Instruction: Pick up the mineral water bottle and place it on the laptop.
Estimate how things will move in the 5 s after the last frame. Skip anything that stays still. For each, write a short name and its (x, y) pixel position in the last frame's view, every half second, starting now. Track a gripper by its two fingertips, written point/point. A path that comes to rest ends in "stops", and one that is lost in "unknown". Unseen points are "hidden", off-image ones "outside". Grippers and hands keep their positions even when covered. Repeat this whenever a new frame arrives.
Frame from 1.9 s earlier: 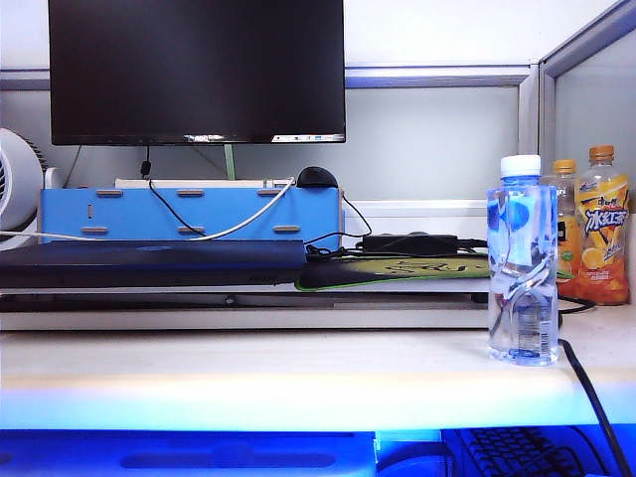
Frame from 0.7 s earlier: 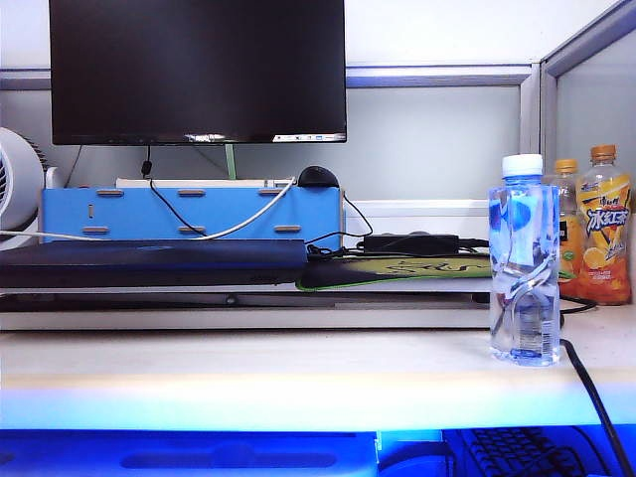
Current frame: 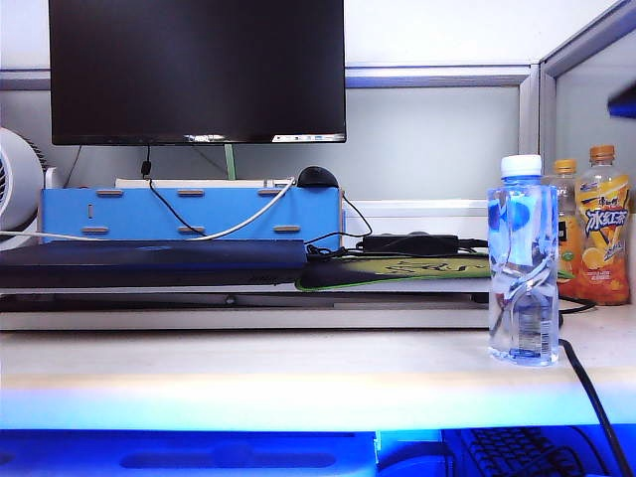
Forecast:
clear mineral water bottle: (523, 263) (523, 263) (523, 263) (523, 263) (523, 263) (523, 263) (521, 263) (494, 221) (407, 82) (300, 86) (233, 152)
robot's right gripper: (606, 100)/(609, 106) (591, 117)/outside (575, 161)/outside (514, 237)/(593, 226) (480, 253)/(554, 240) (464, 253)/(537, 242) (465, 254)/(538, 245) (470, 251)/(498, 249) (371, 76)/(392, 80) (268, 81)/(287, 89) (197, 140)/(218, 145)

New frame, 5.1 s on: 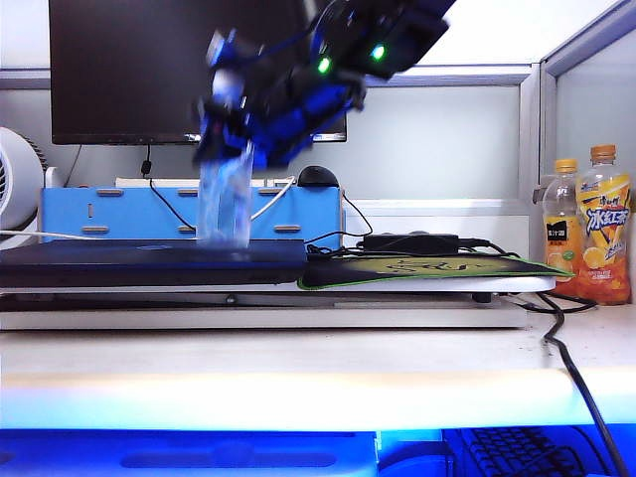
robot's right gripper: (196, 157)/(217, 162) (179, 167)/(222, 173) (161, 112)/(218, 125) (173, 26)/(226, 41) outside outside outside outside outside outside outside

